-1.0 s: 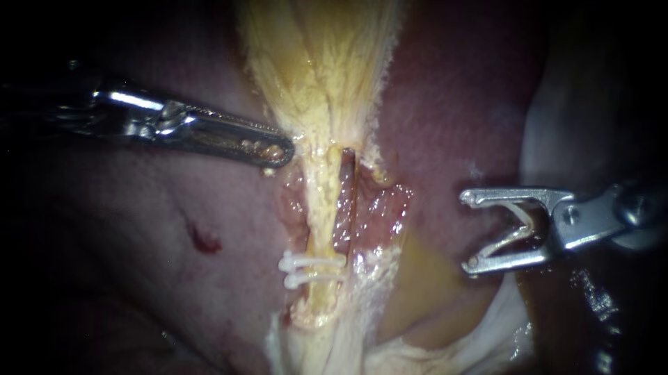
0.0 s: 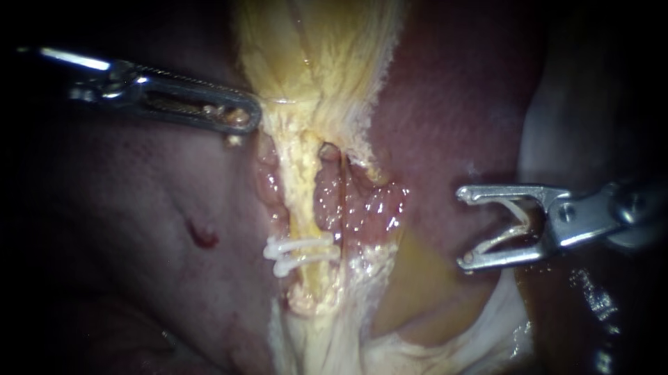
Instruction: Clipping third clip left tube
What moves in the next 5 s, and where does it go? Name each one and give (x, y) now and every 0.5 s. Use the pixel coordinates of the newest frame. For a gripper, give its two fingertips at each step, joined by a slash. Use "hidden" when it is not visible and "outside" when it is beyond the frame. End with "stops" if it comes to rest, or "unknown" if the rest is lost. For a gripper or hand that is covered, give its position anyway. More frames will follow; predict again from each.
white surgical clip: (500, 225) (435, 228) (378, 225) (368, 212) (355, 217) (327, 230) (297, 237) (281, 234) (282, 222) (285, 210) (291, 209)
left gripper: (260, 110)/(257, 120) (267, 116)/(263, 125) stops
right gripper: (457, 193)/(459, 265) (393, 199)/(393, 267) (344, 202)/(335, 261) (337, 187)/(326, 243) (325, 193)/(317, 247) (295, 208)/(289, 265) (261, 217)/(259, 273) (242, 216)/(244, 267) (241, 205)/(244, 253) (241, 193)/(246, 241) (248, 192)/(255, 241)

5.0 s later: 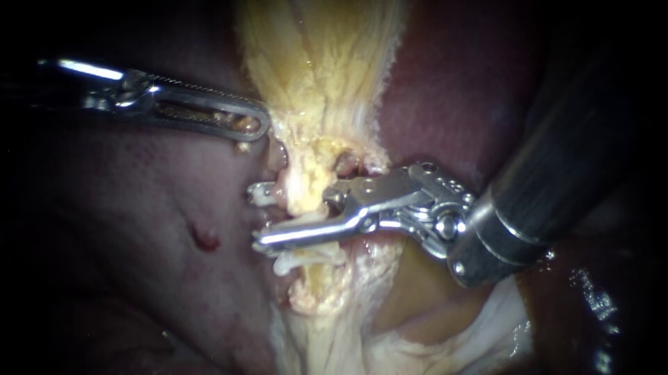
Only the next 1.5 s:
white surgical clip: (291, 209) (294, 201) (299, 211) (299, 228)
right gripper: (248, 192)/(255, 241) (253, 182)/(254, 229) (255, 205)/(255, 221) (255, 221)/(256, 237)

